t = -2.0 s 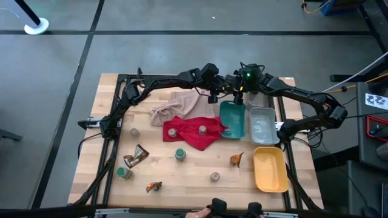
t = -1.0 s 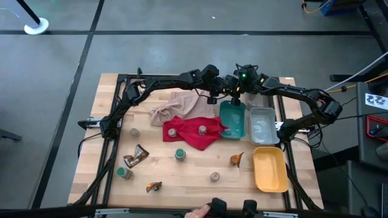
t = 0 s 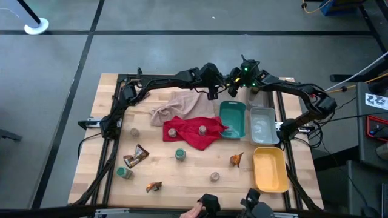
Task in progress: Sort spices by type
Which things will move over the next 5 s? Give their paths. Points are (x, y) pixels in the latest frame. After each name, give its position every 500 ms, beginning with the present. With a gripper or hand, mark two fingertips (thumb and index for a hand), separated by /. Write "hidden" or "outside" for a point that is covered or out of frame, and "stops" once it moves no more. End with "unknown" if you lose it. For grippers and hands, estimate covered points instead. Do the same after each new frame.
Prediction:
hand on the left: (201, 204)/(204, 210) (197, 207)/(201, 212) (195, 210)/(199, 214) (195, 210)/(199, 215) (193, 211)/(198, 216) outside outside outside outside outside outside
robot's left gripper: (219, 78)/(220, 86) (217, 76)/(218, 83) (216, 77)/(217, 84) (216, 77)/(217, 84) (215, 76)/(216, 84) (205, 90)/(205, 98) (205, 114)/(204, 121) (203, 123)/(202, 130) (204, 126)/(203, 133) stops
robot's right gripper: (226, 82)/(227, 79) (223, 83)/(225, 80) (223, 84)/(225, 81) (223, 85)/(226, 80) (225, 86)/(228, 81) (230, 85)/(233, 80) (232, 86)/(235, 81) (233, 87)/(235, 81) (227, 101)/(227, 95) (224, 116)/(223, 109) (225, 118)/(224, 110)

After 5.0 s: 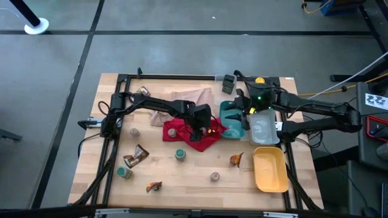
small spice jar with silver lid: (202, 130) (207, 128) (223, 113) (229, 108) (227, 110) stops
robot's left gripper: (203, 129)/(203, 135) (207, 125)/(206, 131) (225, 110)/(224, 116) (230, 103)/(229, 110) (227, 107)/(227, 113) (227, 107)/(227, 113) (228, 107)/(227, 113) (228, 107)/(228, 113) (228, 106)/(228, 114) (228, 100)/(228, 108) (212, 96)/(212, 105)
robot's right gripper: (225, 117)/(224, 110) (232, 120)/(231, 113) (234, 122)/(234, 115) (237, 118)/(236, 110) (237, 118)/(237, 110) (237, 118)/(237, 110) (238, 119)/(237, 111) (238, 119)/(237, 111) (239, 119)/(238, 112) (239, 121)/(238, 114) (238, 138)/(235, 131)

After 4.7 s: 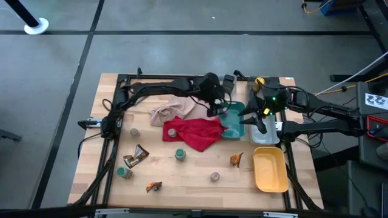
robot's left gripper: (222, 98)/(222, 106) (208, 101)/(208, 109) (205, 108)/(205, 117) (207, 109)/(207, 118) (207, 109)/(207, 118) (207, 108)/(206, 117) (202, 100)/(202, 110) (197, 93)/(198, 102) (185, 94)/(187, 103) (172, 106)/(173, 114) (170, 113)/(170, 122)
robot's right gripper: (239, 124)/(238, 117) (242, 148)/(238, 141) (242, 157)/(238, 150) (241, 161)/(237, 154) (235, 163)/(231, 156) (231, 162)/(230, 161) (238, 150)/(237, 149) (250, 126)/(250, 125) (259, 120)/(260, 119) (257, 119)/(257, 118) (257, 117)/(257, 116)

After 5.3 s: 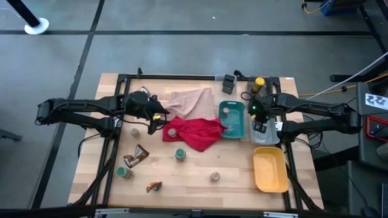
small spice jar with silver lid: (172, 133) (172, 133) (172, 133) (172, 133) (172, 133) (172, 133) (172, 133) (173, 132) (175, 131) (176, 130) (185, 127)
robot's left gripper: (170, 114)/(170, 122) (170, 114)/(170, 122) (169, 114)/(170, 123) (169, 114)/(170, 122) (170, 115)/(171, 123) (170, 127)/(170, 135) (171, 127)/(171, 136) (173, 128)/(173, 136) (173, 129)/(173, 136) (178, 127)/(179, 133) (190, 125)/(190, 131)
robot's right gripper: (257, 118)/(258, 117) (257, 119)/(258, 117) (257, 119)/(258, 116) (258, 120)/(259, 115) (257, 115)/(258, 110) (256, 113)/(258, 108) (256, 113)/(258, 108) (256, 113)/(257, 108) (250, 114)/(252, 109) (235, 111)/(236, 107) (222, 114)/(222, 109)

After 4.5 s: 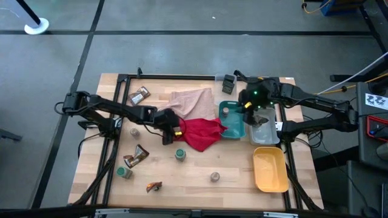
small spice jar with silver lid: (176, 130) (185, 127) (194, 124) (199, 122) (199, 122) (198, 120) (198, 118) (196, 121) (194, 128) (193, 131) (193, 131)
robot's left gripper: (178, 127)/(179, 133) (190, 125)/(190, 131) (196, 119)/(196, 126) (198, 117)/(199, 123) (197, 117)/(197, 124) (198, 115)/(199, 122) (199, 113)/(200, 120) (198, 117)/(198, 123) (197, 124)/(196, 131) (197, 127)/(195, 133) (196, 128)/(195, 134)
robot's right gripper: (235, 111)/(236, 107) (222, 114)/(222, 109) (208, 117)/(208, 112) (202, 119)/(202, 113) (204, 116)/(205, 110) (202, 120)/(203, 115) (202, 123)/(202, 118) (204, 123)/(204, 117) (203, 128)/(202, 122) (201, 129)/(200, 123) (200, 124)/(199, 117)

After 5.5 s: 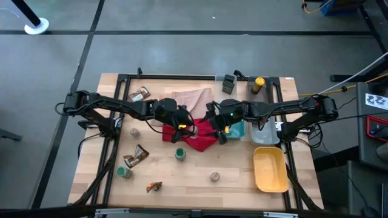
small spice jar with silver lid: (193, 131) (194, 131) (209, 125) (220, 120) (226, 116) (226, 118) (226, 118) (226, 118) hidden hidden hidden
robot's left gripper: (196, 128)/(195, 134) (198, 127)/(196, 134) (210, 122)/(209, 128) (229, 116)/(229, 122) (229, 112)/(230, 118) (229, 113)/(229, 120) (229, 114)/(229, 121) stops
robot's right gripper: (201, 134)/(198, 123) (202, 134)/(199, 123) (213, 120)/(212, 108) (229, 108)/(231, 96) (233, 111)/(235, 99) (233, 112)/(234, 100) (235, 114)/(236, 103) (230, 121)/(231, 111) (228, 118)/(229, 114) (226, 117)/(226, 117) (225, 119)/(225, 119)

